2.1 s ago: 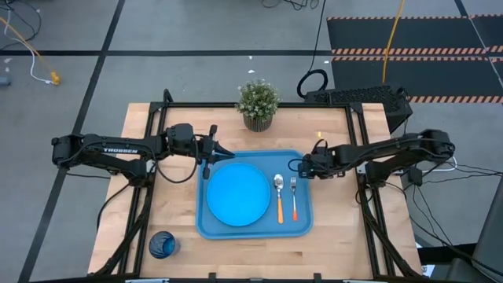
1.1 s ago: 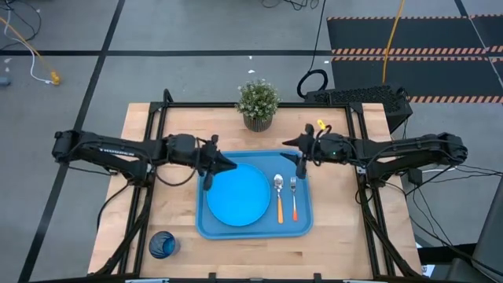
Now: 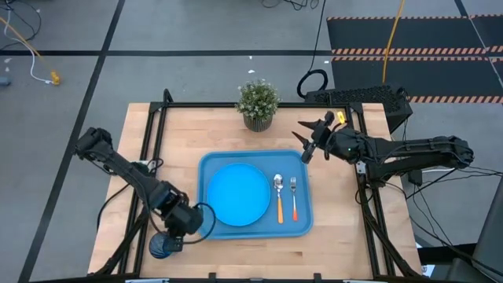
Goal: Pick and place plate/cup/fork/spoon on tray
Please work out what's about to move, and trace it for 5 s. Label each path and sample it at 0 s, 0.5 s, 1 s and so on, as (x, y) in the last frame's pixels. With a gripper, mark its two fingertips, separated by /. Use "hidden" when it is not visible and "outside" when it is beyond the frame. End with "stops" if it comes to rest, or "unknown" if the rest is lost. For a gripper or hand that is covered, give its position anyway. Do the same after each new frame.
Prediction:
blue translucent cup: (163, 244) (163, 244) (163, 244) (163, 244) (163, 244) (163, 244) (180, 233) (217, 203) (254, 167) (261, 148) (247, 144)
robot's left gripper: (182, 234)/(182, 236) (186, 231)/(186, 233) (177, 222)/(175, 229) (168, 228)/(164, 241) (170, 223)/(167, 236) (168, 233)/(168, 234) (173, 230)/(173, 230) (204, 188)/(204, 189) (247, 154)/(247, 155) (259, 140)/(259, 140) (257, 135)/(257, 135)
robot's right gripper: (294, 130)/(300, 121) (292, 144)/(295, 135) (295, 155)/(297, 145) (296, 156)/(299, 147) (296, 157)/(298, 148) (296, 157)/(299, 148) (296, 156)/(299, 147) (299, 153)/(302, 144) (302, 150)/(305, 141) (310, 150)/(313, 141) (314, 145)/(317, 137)

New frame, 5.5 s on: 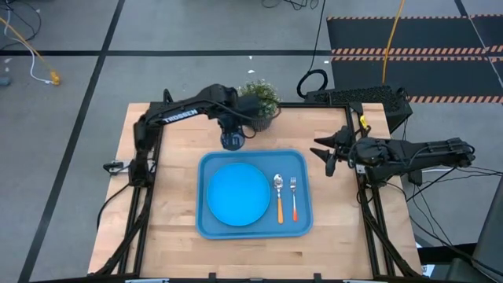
blue translucent cup: (233, 140) (217, 149) (210, 159) stops
robot's left gripper: (233, 128)/(233, 128) (210, 138)/(210, 139) (204, 149)/(204, 150) (207, 151)/(207, 153) (205, 147)/(206, 150) (205, 149)/(205, 152) (205, 142)/(206, 149) (214, 137)/(216, 146) (239, 159)/(238, 168) (258, 175)/(258, 184) (260, 173)/(260, 174)
robot's right gripper: (311, 147)/(315, 140) (311, 149)/(315, 141) (312, 151)/(316, 144) (312, 151)/(316, 143) (312, 151)/(316, 143) (312, 151)/(316, 144) (312, 151)/(316, 144) (312, 151)/(316, 144) (305, 155)/(308, 147) (297, 158)/(300, 149) (296, 161)/(298, 152)

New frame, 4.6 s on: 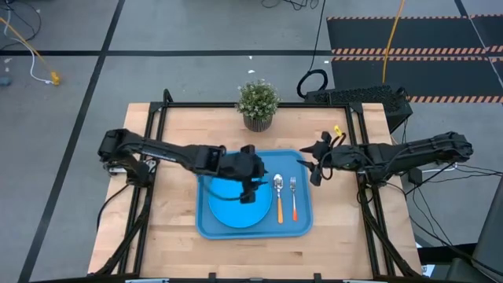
robot's left gripper: (266, 173)/(266, 183) (256, 175)/(256, 176) (227, 161)/(227, 161) (214, 156)/(214, 156) (208, 156)/(208, 157) (206, 158)/(206, 158) (206, 158)/(206, 158) (206, 158)/(206, 159) (206, 158)/(206, 159) (204, 159)/(204, 160) (203, 162)/(203, 162)
robot's right gripper: (297, 159)/(300, 150) (295, 157)/(298, 149) (282, 155)/(282, 155) (269, 158)/(269, 158) (261, 161)/(261, 161) (265, 165)/(265, 165) (263, 168)/(263, 168) (263, 172)/(263, 172) (264, 174)/(264, 174) (284, 164)/(284, 164) (307, 189)/(307, 189)

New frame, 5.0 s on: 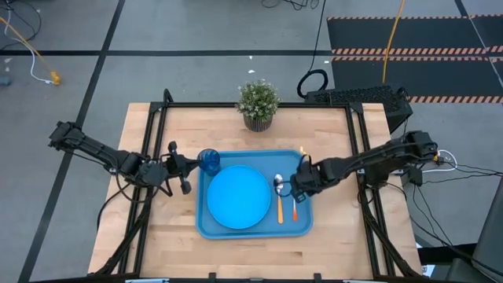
robot's left gripper: (203, 162)/(203, 162) (203, 162)/(203, 162) (204, 186)/(204, 186) (210, 225)/(210, 225) (209, 237)/(209, 237) (211, 248)/(211, 248) (209, 244)/(209, 244) (207, 239)/(207, 239) (209, 238)/(209, 238) (216, 245)/(216, 245) (219, 232)/(219, 232)
robot's right gripper: (307, 189)/(307, 189) (314, 203)/(314, 203) (326, 208)/(326, 208) (345, 178)/(345, 178) (332, 164)/(332, 164) (328, 163)/(328, 163) (326, 164)/(326, 164) (327, 166)/(327, 166) (327, 167)/(327, 167) (327, 175)/(327, 175) (312, 207)/(312, 207)

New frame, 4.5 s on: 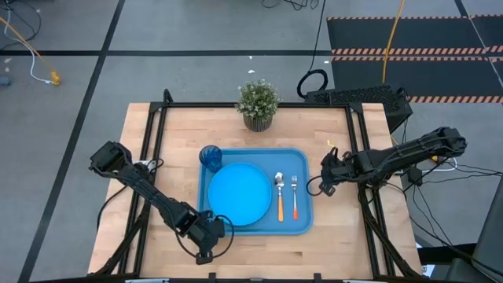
robot's left gripper: (216, 245)/(216, 245) (219, 232)/(219, 232) (209, 229)/(209, 229) (208, 236)/(208, 236) (207, 244)/(207, 244) (208, 240)/(208, 240) (208, 235)/(208, 235) (202, 233)/(202, 233) (209, 227)/(209, 228) (236, 186)/(236, 187) (247, 150)/(247, 151)
robot's right gripper: (327, 175)/(327, 175) (312, 207)/(312, 207) (308, 235)/(308, 235) (305, 239)/(305, 239) (305, 237)/(305, 237) (303, 233)/(303, 233) (303, 234)/(303, 234) (306, 238)/(306, 238) (304, 226)/(304, 226) (291, 185)/(291, 185) (276, 153)/(276, 153)

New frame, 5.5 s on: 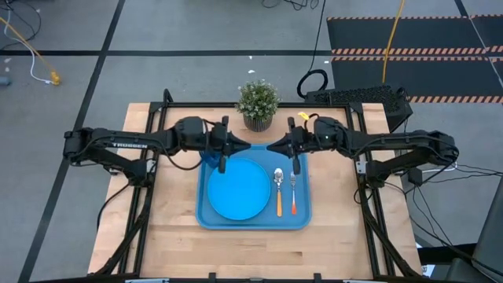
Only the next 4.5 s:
robot's left gripper: (251, 146)/(251, 147) (254, 148)/(254, 149) (257, 150)/(257, 151) (250, 151)/(250, 151) (225, 148)/(225, 148) (209, 152)/(209, 152) (201, 153)/(201, 153) (196, 155)/(196, 155) (197, 159)/(197, 159) (198, 161)/(198, 161)
robot's right gripper: (268, 147)/(268, 147) (263, 146)/(263, 146) (261, 149)/(261, 149) (272, 151)/(272, 151) (297, 152)/(297, 152) (306, 158)/(306, 158) (311, 163)/(311, 163) (311, 167)/(311, 167) stops

